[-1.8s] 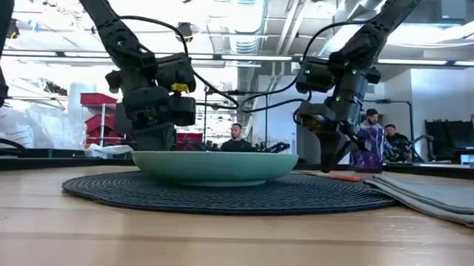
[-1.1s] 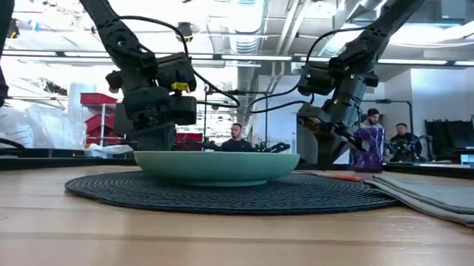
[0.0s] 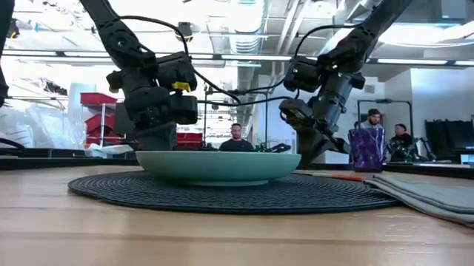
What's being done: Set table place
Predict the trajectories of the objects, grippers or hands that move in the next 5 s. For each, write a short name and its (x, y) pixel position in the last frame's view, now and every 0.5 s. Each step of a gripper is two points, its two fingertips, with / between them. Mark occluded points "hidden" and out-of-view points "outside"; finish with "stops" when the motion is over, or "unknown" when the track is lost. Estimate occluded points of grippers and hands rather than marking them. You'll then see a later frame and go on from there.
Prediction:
left gripper: (163, 174)/(167, 171) (163, 174)/(167, 171) (163, 174)/(167, 171) (170, 172)/(174, 170) (172, 172)/(176, 170) (173, 172)/(176, 170) stops
right gripper: (301, 171)/(304, 168) (304, 171)/(308, 169) (316, 173)/(319, 171) (303, 167)/(306, 165) (313, 166)/(316, 164) (325, 169)/(328, 167) (332, 173)/(334, 171) (328, 173)/(330, 171) (330, 173)/(333, 171) (345, 177)/(347, 175) (340, 177)/(344, 175)

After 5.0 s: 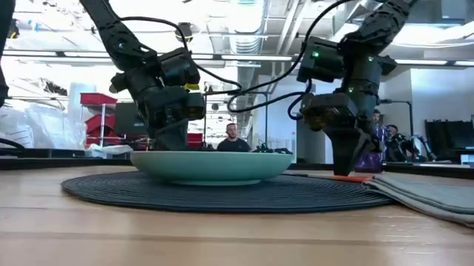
orange-handled knife: (328, 177) (323, 178) (321, 178) (317, 178) (317, 178) (317, 178) (319, 177) (315, 177) stops
green plate: (212, 167) (198, 168) (193, 168) (188, 166) (188, 166) (188, 166) (189, 166) (187, 166) (184, 166) stops
round dark woven placemat: (230, 191) (216, 193) (212, 194) (205, 191) (205, 191) (205, 191) (206, 191) (202, 189) (197, 186) (196, 190) (197, 191)
right gripper: (340, 177)/(344, 175) (342, 179)/(345, 176) (349, 180)/(351, 177) (348, 180)/(351, 177) (342, 171)/(345, 168) (338, 176)/(341, 173) (335, 176)/(338, 173) (332, 176)/(334, 173) (327, 176)/(330, 174) (314, 164)/(317, 162) (313, 166)/(316, 163)

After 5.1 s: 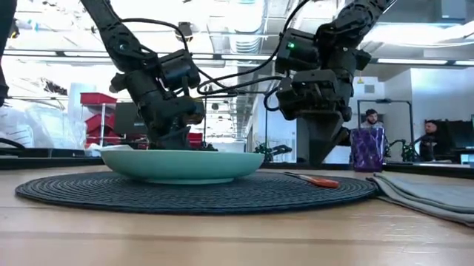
right gripper: (314, 167)/(317, 164) (317, 180)/(320, 177) (312, 176)/(315, 173) (307, 172)/(310, 169) (308, 177)/(310, 174) (305, 177)/(308, 174) (303, 176)/(306, 173) (303, 177)/(306, 174) (300, 174)/(303, 171) (308, 168)/(311, 165) (325, 175)/(327, 173)

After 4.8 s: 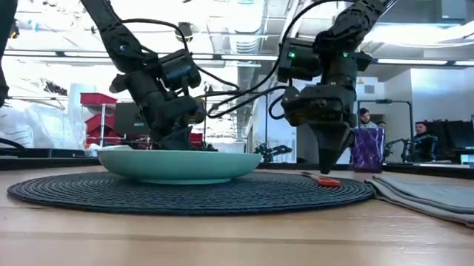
round dark woven placemat: (191, 192) (188, 192) (184, 192) (182, 192) (182, 192) (183, 192) (187, 191) (203, 190) stops
right gripper: (324, 174)/(327, 172) (325, 176)/(327, 174) (326, 179)/(328, 176) (326, 180)/(328, 177) (324, 177)/(326, 174) (322, 174)/(325, 172) (319, 173)/(322, 170) (316, 175)/(318, 172) stops

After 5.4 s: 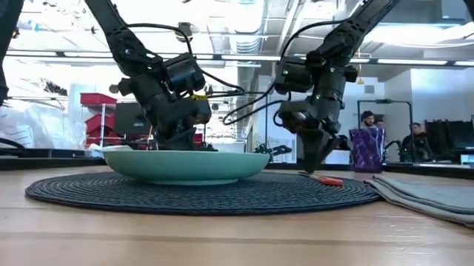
orange-handled knife: (322, 179) (322, 179) (329, 179) (336, 179) (342, 180) (343, 180) (344, 180) (344, 180) (344, 180) (328, 180) (320, 180)
green plate: (187, 166) (187, 166) (177, 166) (167, 166) (159, 166) stops
round dark woven placemat: (204, 192) (204, 192) (193, 192) (182, 193) (174, 193) (175, 192) (177, 192) (178, 191) (178, 191) (172, 191) (174, 191)
right gripper: (309, 174)/(312, 171) (325, 173)/(328, 171) (318, 174)/(321, 172) (311, 176)/(314, 173) (308, 175)/(311, 173) (317, 167)/(320, 165) (326, 160)/(329, 158) (350, 164)/(351, 161) (381, 180)/(380, 177) (355, 181)/(355, 177) (348, 178)/(348, 175)

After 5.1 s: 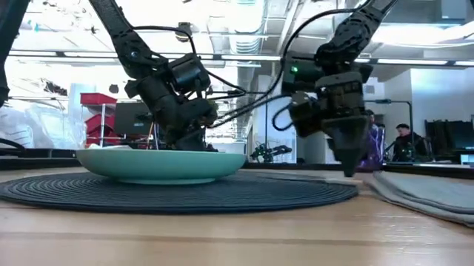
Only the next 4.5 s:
orange-handled knife: (319, 180) (321, 180) (322, 181) (323, 181) (323, 181) (324, 182) (324, 182) (325, 182) (322, 182) (305, 180)
right gripper: (348, 177)/(348, 174) (355, 180)/(344, 173) (361, 183)/(341, 171) (364, 183)/(338, 169) (351, 175)/(337, 166) (341, 168)/(335, 163) (348, 168)/(324, 162) (355, 168)/(313, 161) (357, 179)/(318, 176) (329, 181)/(308, 172)

